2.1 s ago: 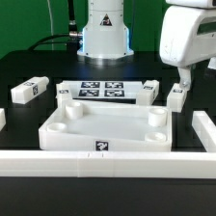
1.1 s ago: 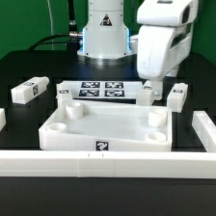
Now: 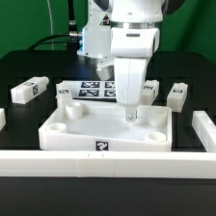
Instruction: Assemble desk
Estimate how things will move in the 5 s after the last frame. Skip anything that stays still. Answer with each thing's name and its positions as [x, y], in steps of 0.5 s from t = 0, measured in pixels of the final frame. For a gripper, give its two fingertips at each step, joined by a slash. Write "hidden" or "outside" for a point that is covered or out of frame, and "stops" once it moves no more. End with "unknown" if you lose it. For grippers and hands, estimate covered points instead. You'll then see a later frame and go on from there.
white square tabletop: [111, 126] [111, 126] [111, 126] [120, 128] [129, 130] [139, 132] stops
gripper: [132, 118]/[135, 106] [129, 123]/[132, 112] [131, 117]/[131, 116] [131, 117]/[131, 116] [142, 120]/[142, 118] [152, 121]/[152, 120] [153, 124]/[152, 117] [157, 122]/[155, 108] [156, 95]/[163, 86] [156, 93]/[168, 85] [151, 91]/[180, 85]

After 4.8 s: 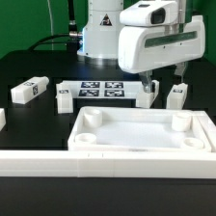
white table leg: [178, 97] [178, 97] [178, 97] [178, 97] [178, 97] [178, 97] [178, 97] [178, 97] [177, 97] [178, 90] [179, 82]
gripper: [152, 91]/[174, 85] [152, 90]/[183, 86] [152, 88]/[186, 88] [158, 88]/[191, 89] [155, 87]/[188, 88] [158, 87]/[190, 87] [159, 90]/[191, 90] [161, 95]/[192, 96] [162, 97]/[191, 98] [170, 98]/[183, 98] [170, 90]/[185, 89]

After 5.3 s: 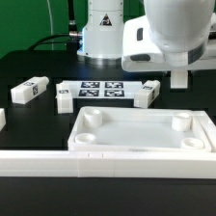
white table leg: [179, 77] [181, 75] [188, 71] [193, 69] [196, 70] [199, 71] [203, 71] [207, 74] [205, 82] [202, 91] [199, 96]
gripper: [171, 76]/[186, 75] [173, 75]/[189, 74] [180, 60]/[198, 58] [187, 55]/[205, 52] [192, 48]/[212, 45] [190, 56]/[209, 53] [191, 56]/[210, 54] [195, 57]/[214, 55] [205, 57]/outside [198, 74]/outside [190, 75]/[208, 75]

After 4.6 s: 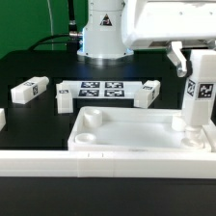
white table leg: [201, 92] [198, 97] [197, 99] [199, 100] [200, 102] [199, 105] stops
gripper: [192, 75]/[210, 74] [189, 76]/[208, 75] [186, 81]/[205, 80] [188, 81]/[206, 80] [190, 85]/[208, 84] [189, 87]/[207, 86] [190, 89]/[208, 88] [190, 90]/[208, 88] [178, 89]/outside [185, 63]/outside [188, 72]/outside

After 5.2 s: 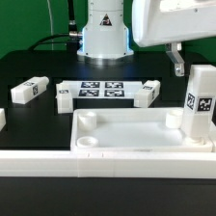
white square tabletop: [136, 132] [136, 132] [136, 132] [137, 132] [137, 132] [138, 131] [140, 129] stops
gripper: [188, 75]/outside [185, 81]/outside [181, 88]/outside [188, 86]/[212, 82] [191, 86]/[209, 83] [189, 85]/[210, 84] [190, 84]/[210, 86] [188, 83]/outside [184, 84]/outside [182, 88]/outside [185, 90]/outside

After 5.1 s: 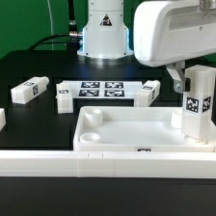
white table leg: [198, 107] [199, 106] [199, 106] [196, 107] [195, 108] [196, 108] [196, 108] [196, 108] [196, 108] [193, 106] [196, 107]
gripper: [185, 91]/outside [194, 88]/[209, 84] [191, 88]/[210, 85] [187, 88]/[208, 88] [186, 87]/[205, 89] [178, 87]/outside [175, 89]/outside [177, 91]/outside [181, 92]/[213, 85] [188, 90]/[205, 87] [186, 90]/[207, 89]

